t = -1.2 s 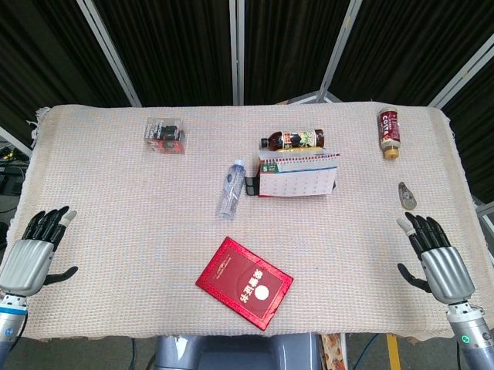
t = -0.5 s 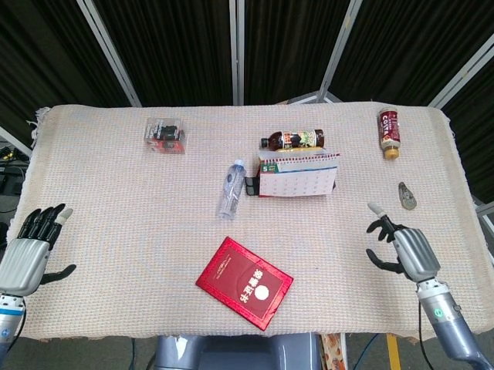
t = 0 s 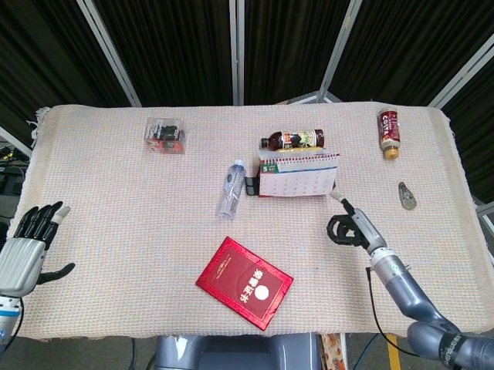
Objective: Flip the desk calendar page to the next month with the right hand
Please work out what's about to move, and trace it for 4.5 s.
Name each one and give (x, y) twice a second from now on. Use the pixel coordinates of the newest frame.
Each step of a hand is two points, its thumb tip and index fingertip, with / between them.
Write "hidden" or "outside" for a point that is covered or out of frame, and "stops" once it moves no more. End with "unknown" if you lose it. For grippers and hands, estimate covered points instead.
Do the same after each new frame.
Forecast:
spiral-bound desk calendar: (298, 175) (298, 175) (298, 175) (298, 175) (296, 173) (291, 172) stops
black calendar base weight: (290, 184) (290, 184) (290, 184) (290, 184) (289, 184) (285, 183) (280, 184) stops
right robot hand: (330, 225)/(331, 193) (317, 228)/(324, 196) (319, 224)/(326, 192) (315, 219)/(323, 189) (296, 214)/(304, 183) (279, 205)/(286, 174) (279, 181)/(286, 154) (306, 166)/(308, 130) (315, 180)/(318, 137) (313, 183)/(316, 140)

